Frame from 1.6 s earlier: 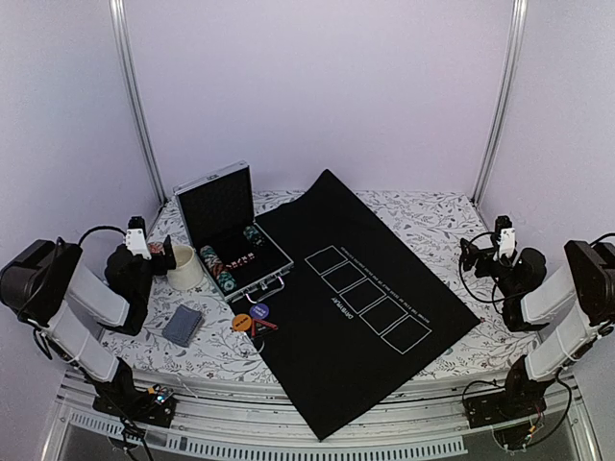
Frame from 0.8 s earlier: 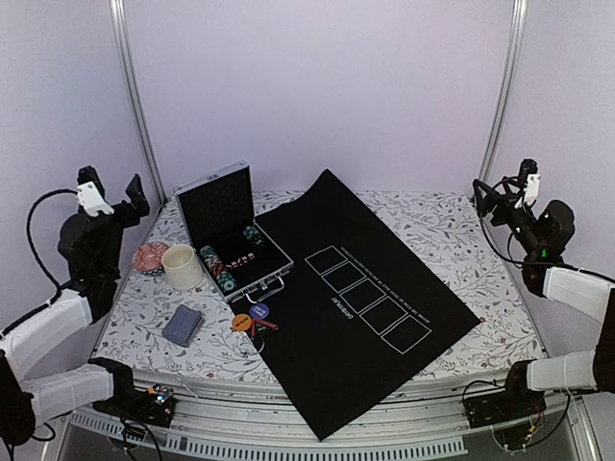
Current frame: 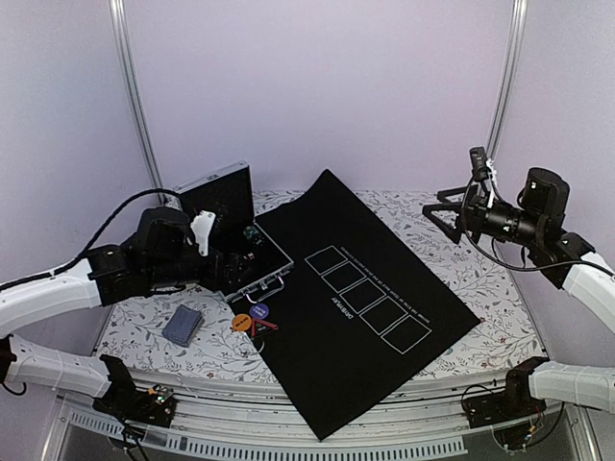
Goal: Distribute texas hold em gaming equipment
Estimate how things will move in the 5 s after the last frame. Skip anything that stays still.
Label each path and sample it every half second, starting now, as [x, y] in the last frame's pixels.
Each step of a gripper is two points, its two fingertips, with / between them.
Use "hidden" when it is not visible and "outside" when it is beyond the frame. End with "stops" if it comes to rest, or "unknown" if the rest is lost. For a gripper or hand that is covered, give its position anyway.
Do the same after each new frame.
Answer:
left gripper: [239, 279]/[240, 260] [246, 308]/[251, 289] [253, 338]/[261, 317] [262, 359]/[272, 338] [261, 362]/[272, 340] [256, 364]/[268, 341] [257, 357]/[268, 336] [257, 351]/[268, 331] [260, 354]/[271, 334] [258, 354]/[267, 336] [251, 361]/[258, 348]
right gripper: [437, 195]/[424, 210] [423, 221]/[414, 236] [409, 247]/[405, 261] [401, 267]/[399, 279] [393, 264]/[391, 275] [384, 256]/[381, 267] [379, 254]/[376, 266] [377, 255]/[374, 268] stops

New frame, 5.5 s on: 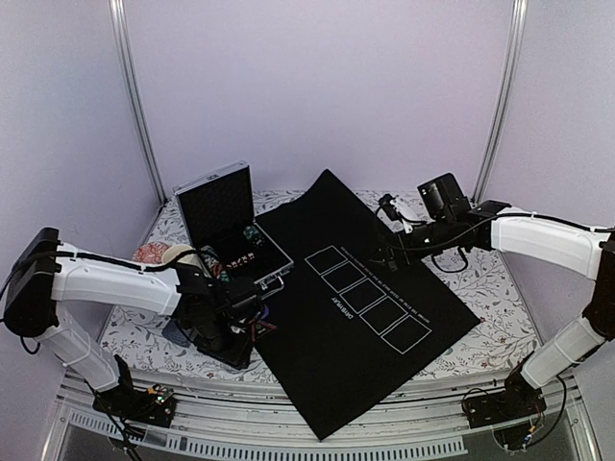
clear round dealer button: hidden hidden [308, 278] [312, 272] [360, 260] [406, 262] [412, 268] stops
left gripper: [242, 369]/[248, 363] [276, 319]/[282, 314] [306, 283]/[309, 277] [308, 278]/[310, 271] [301, 299]/[314, 281] [284, 322]/[304, 292] [263, 325]/[279, 299] [241, 325]/[253, 306] [241, 326]/[252, 309] [245, 329]/[258, 311] [245, 330]/[257, 311]
right gripper: [374, 248]/[370, 261] [346, 245]/[342, 256] [322, 255]/[325, 268] [308, 262]/[313, 272] [362, 254]/[364, 260] [411, 256]/[413, 262] [419, 255]/[420, 260] [422, 245]/[423, 251] stops

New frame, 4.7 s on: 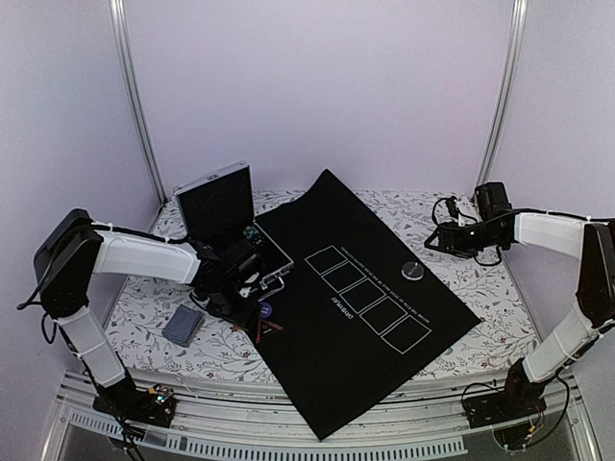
purple small blind button: [262, 310] [262, 310] [262, 310] hidden hidden hidden hidden hidden [311, 330] stops
left gripper: [247, 329]/[259, 311] [244, 330]/[256, 311] [240, 331]/[252, 310] [248, 324]/[261, 306] [256, 316]/[271, 302] [258, 316]/[272, 302] [259, 315]/[272, 301] [268, 318]/[284, 300] [278, 322]/[297, 299] [260, 320]/[274, 298] [238, 317]/[247, 296]
right gripper: [425, 242]/[426, 248] [425, 243]/[426, 249] [425, 244]/[426, 250] [426, 244]/[427, 249] [427, 243]/[428, 249] [427, 243]/[428, 249] [426, 243]/[427, 249] [416, 244]/[420, 252] [403, 246]/[408, 256] [346, 284]/[356, 295] [302, 320]/[318, 332]

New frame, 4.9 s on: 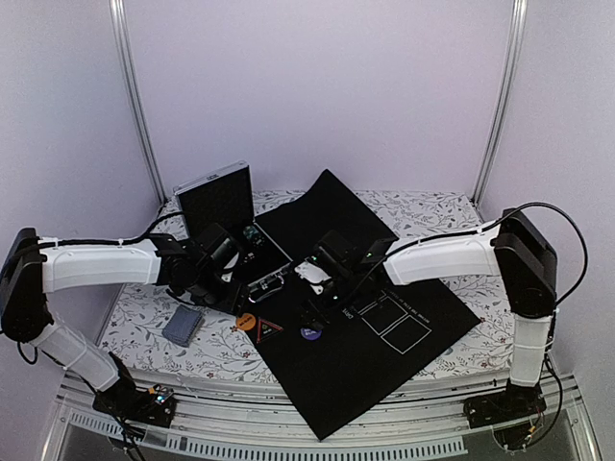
purple small blind button: [311, 330] [311, 332] [311, 332] [312, 333] [317, 335] [331, 339] [335, 342] stops
left gripper: [237, 316]/[247, 295] [238, 319]/[249, 299] [240, 321]/[250, 303] [241, 322]/[251, 304] [241, 322]/[251, 304] [240, 322]/[250, 304] [242, 326]/[252, 309] [245, 332]/[255, 314] [247, 332]/[258, 314] stops
right gripper: [302, 319]/[318, 331] [301, 324]/[319, 335] [301, 328]/[320, 338] [304, 329]/[319, 338] [309, 332]/[322, 338] [322, 339]/[335, 346] [327, 333]/[343, 343] [333, 323]/[350, 337] [337, 314]/[354, 329] [340, 306]/[356, 319] [341, 302]/[357, 315]

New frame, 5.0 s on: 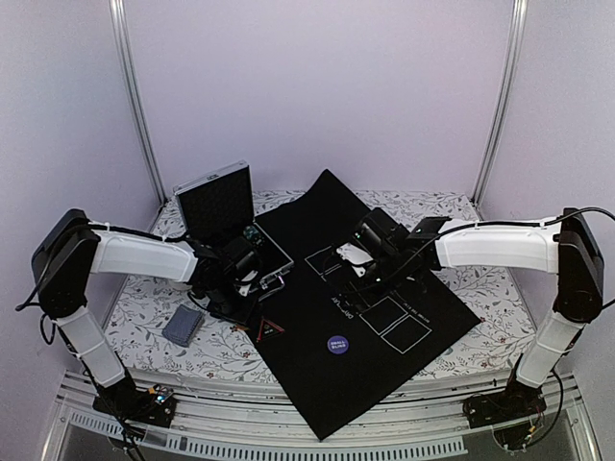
left gripper: [248, 327]/[258, 309] [249, 327]/[259, 309] [249, 325]/[259, 308] [247, 325]/[258, 308] [247, 326]/[258, 309] [247, 327]/[257, 311] [243, 330]/[252, 315] [243, 335]/[250, 325] [264, 329]/[271, 322] [292, 312]/[298, 305] [303, 301]/[309, 295]
right gripper: [341, 302]/[357, 315] [340, 300]/[356, 314] [339, 301]/[355, 314] [338, 302]/[355, 315] [338, 300]/[353, 312] [338, 301]/[354, 313] [338, 303]/[355, 317] [339, 297]/[355, 309] [332, 278]/[341, 288] [322, 274]/[327, 283] [314, 281]/[319, 289]

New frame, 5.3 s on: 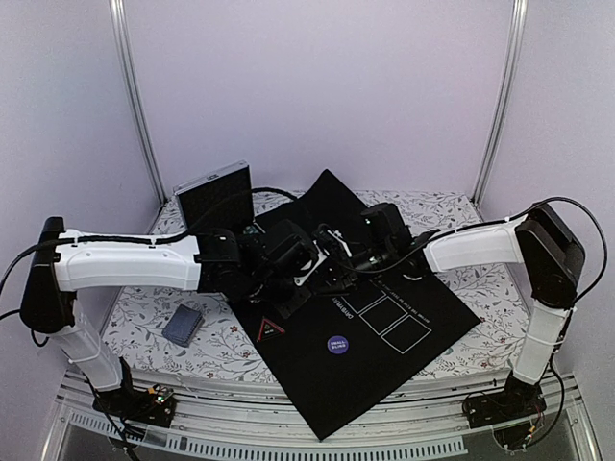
orange big blind button: hidden [312, 289] [333, 270] [365, 242] [369, 236] [364, 238] stops
left gripper: [306, 298]/[310, 292] [306, 298]/[311, 292] [285, 328]/[311, 303] [248, 307]/[264, 282] [233, 292]/[245, 266] [230, 288]/[241, 262] [227, 283]/[238, 256] [234, 270]/[247, 251] [240, 257]/[257, 247] [229, 264]/[246, 255] [219, 272]/[235, 264]
right gripper: [310, 285]/[315, 293] [313, 285]/[316, 292] [337, 267]/[340, 272] [369, 239]/[371, 244] [372, 231]/[375, 238] [369, 227]/[375, 237] [368, 216]/[379, 229] [382, 214]/[395, 228] [397, 218]/[411, 233] stops

